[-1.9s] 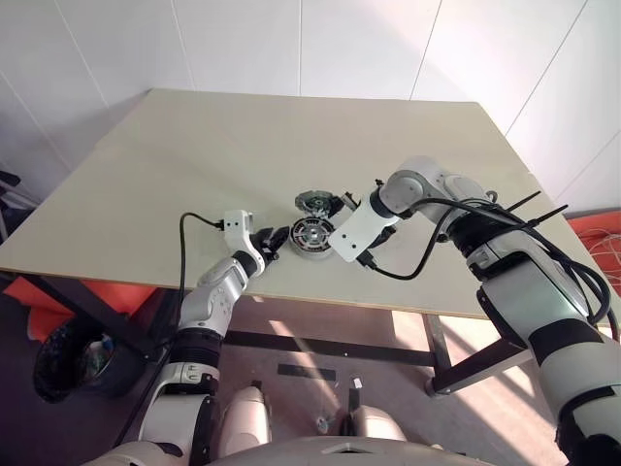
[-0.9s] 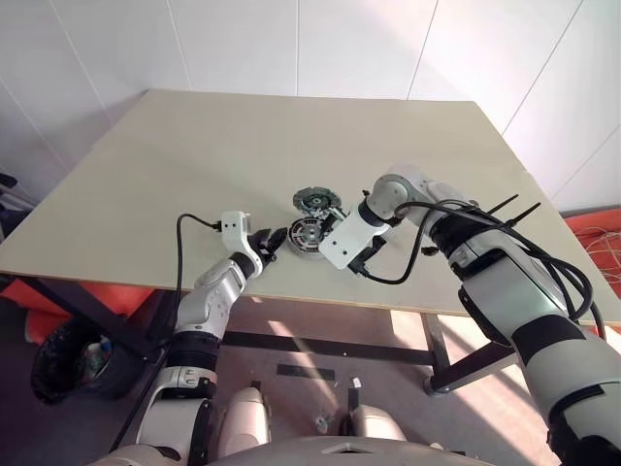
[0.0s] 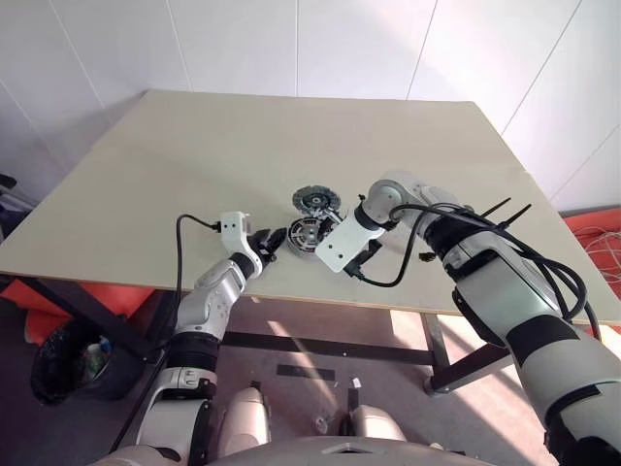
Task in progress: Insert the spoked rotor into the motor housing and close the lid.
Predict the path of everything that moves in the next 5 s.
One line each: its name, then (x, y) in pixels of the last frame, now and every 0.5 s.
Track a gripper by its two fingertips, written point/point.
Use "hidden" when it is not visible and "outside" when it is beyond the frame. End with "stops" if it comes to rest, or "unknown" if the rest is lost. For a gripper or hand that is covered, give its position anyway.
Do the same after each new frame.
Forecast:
round metal motor housing: (310, 239) (312, 237) (314, 236) (332, 234) (338, 236) (339, 237) (331, 242) (310, 247) stops
round metal motor lid: (316, 200) (322, 202) (328, 203) (348, 202) (361, 208) hidden hidden hidden hidden hidden (338, 224)
spoked rotor: (310, 234) (312, 233) (314, 232) (332, 230) (339, 232) (339, 232) (331, 236) (310, 242) stops
right gripper: (318, 233)/(337, 252) (321, 230)/(336, 248) (325, 227)/(335, 243) (341, 225)/(350, 240) (339, 224)/(349, 247) (336, 226)/(335, 250) (329, 231)/(322, 253) (309, 237)/(301, 257) (292, 224)/(289, 238) (275, 211)/(277, 219) (287, 172)/(296, 174)

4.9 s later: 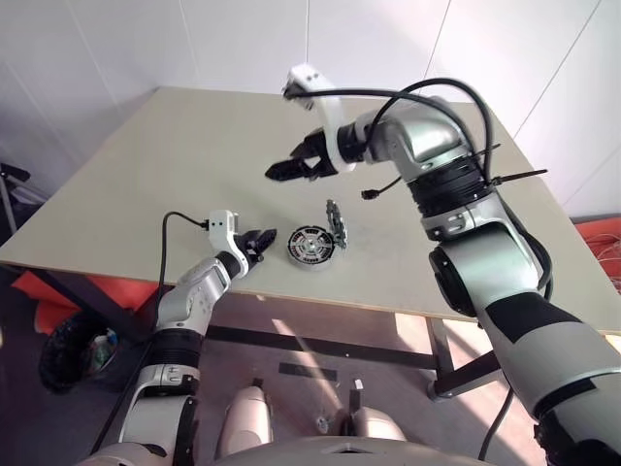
round metal motor lid: (337, 224) (342, 224) (331, 232) (320, 240) (314, 243) stops
right gripper: (265, 174)/(273, 179) (374, 165)/(387, 156) (348, 196)/(358, 192) (322, 227)/(328, 228) (310, 234)/(315, 237) (313, 224)/(318, 225) (310, 225)/(317, 217) (305, 236)/(317, 220) (299, 246)/(317, 223) stops

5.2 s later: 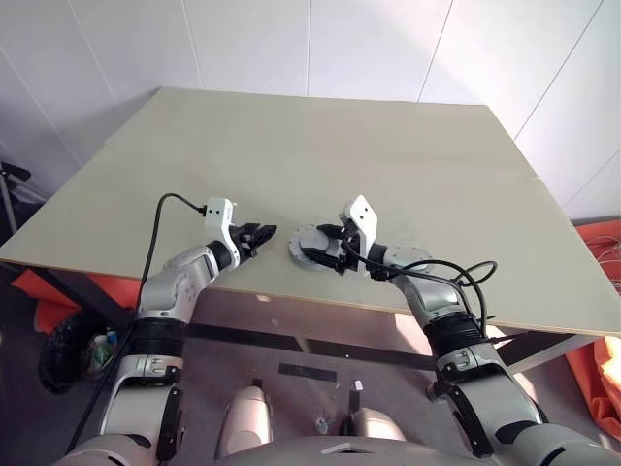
left gripper: (277, 225)/(262, 224) (276, 225)/(261, 224) (276, 225)/(260, 223) (276, 225)/(260, 223) (276, 225)/(261, 223) (277, 226)/(262, 224) (279, 226)/(264, 224) (282, 226)/(269, 224) (314, 218)/(303, 218) (319, 238)/(310, 236) (316, 237)/(307, 235)

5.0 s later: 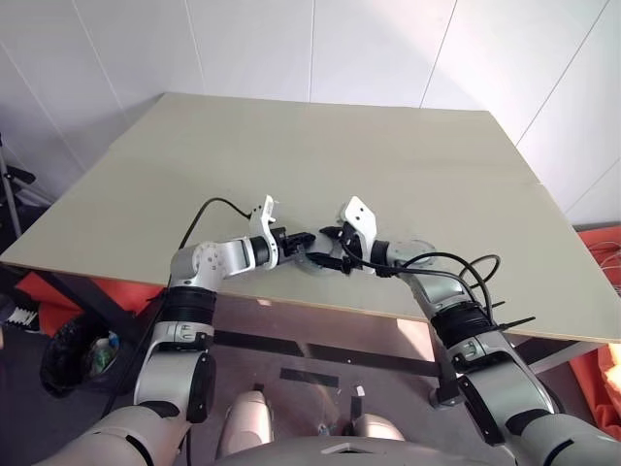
round metal motor housing: (317, 252) (317, 252) (317, 252) (317, 252) (316, 252) (315, 252) (311, 253) (307, 252) (303, 249) (300, 246) (300, 245)
round metal motor lid: (317, 247) (317, 247) (317, 247) (317, 247) (316, 247) (315, 247) (311, 249) (307, 247) (303, 245) (299, 241) (299, 240)
left gripper: (316, 237)/(307, 235) (314, 237)/(306, 235) (315, 236)/(307, 235) (316, 235)/(308, 236) (314, 236)/(307, 237) (312, 236)/(305, 237) (310, 237)/(302, 239) (307, 235)/(299, 240) (303, 233)/(293, 245) (300, 227)/(290, 242) (300, 227)/(290, 241)
right gripper: (306, 254)/(319, 230) (306, 255)/(322, 227) (317, 233)/(336, 216) (331, 205)/(353, 202) (338, 247)/(346, 249) (336, 243)/(353, 255) (322, 239)/(339, 258) (307, 241)/(325, 263) (302, 234)/(318, 257) stops

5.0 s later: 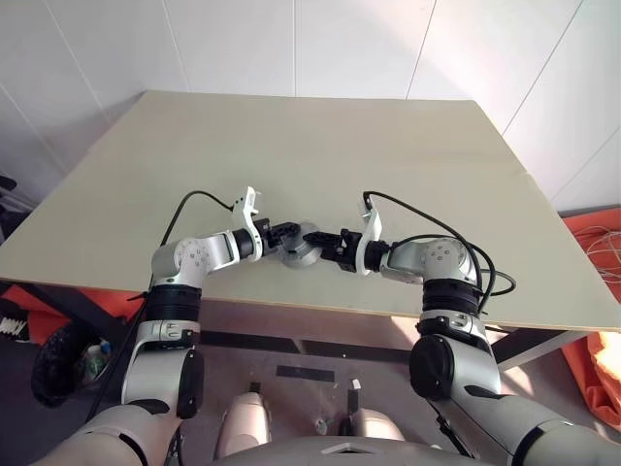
round metal motor housing: (300, 245) (301, 241) (303, 237) (304, 235) (308, 230) (310, 227) (312, 226) (309, 226) (309, 231) (304, 236) (302, 236)
round metal motor lid: (299, 240) (300, 236) (302, 233) (303, 230) (305, 225) (306, 223) (309, 221) (306, 223) (306, 227) (304, 232) (301, 231)
right gripper: (302, 237)/(316, 253) (303, 230)/(316, 247) (305, 226)/(319, 243) (306, 222)/(319, 239) (311, 213)/(323, 233) (313, 210)/(325, 230) (315, 204)/(327, 225) (312, 200)/(325, 223) (311, 211)/(324, 228) (310, 226)/(322, 239) (310, 225)/(322, 238)

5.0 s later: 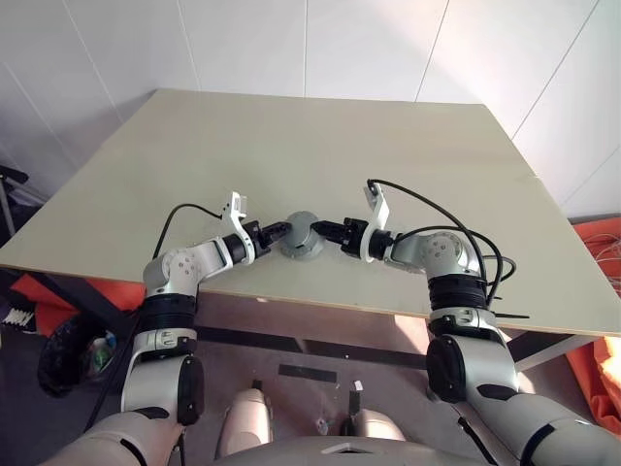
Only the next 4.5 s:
round metal motor housing: (302, 236) (300, 235) (300, 226) (309, 194) (303, 180) (304, 178) (299, 184) (289, 190) stops
round metal motor lid: (301, 231) (299, 230) (299, 220) (309, 187) (303, 172) (304, 171) (298, 177) (288, 183) (288, 187) (288, 189)
left gripper: (292, 225)/(287, 231) (292, 219)/(288, 225) (277, 192)/(272, 198) (268, 184)/(264, 192) (274, 183)/(270, 192) (280, 187)/(278, 195) (286, 179)/(283, 198) (293, 166)/(287, 198) (294, 172)/(288, 200) (295, 179)/(288, 202)
right gripper: (310, 225)/(322, 238) (310, 224)/(321, 237) (311, 215)/(319, 229) (324, 185)/(327, 202) (321, 171)/(323, 190) (321, 170)/(324, 189) (316, 175)/(318, 193) (305, 180)/(309, 198) (306, 175)/(311, 195) (309, 170)/(314, 192)

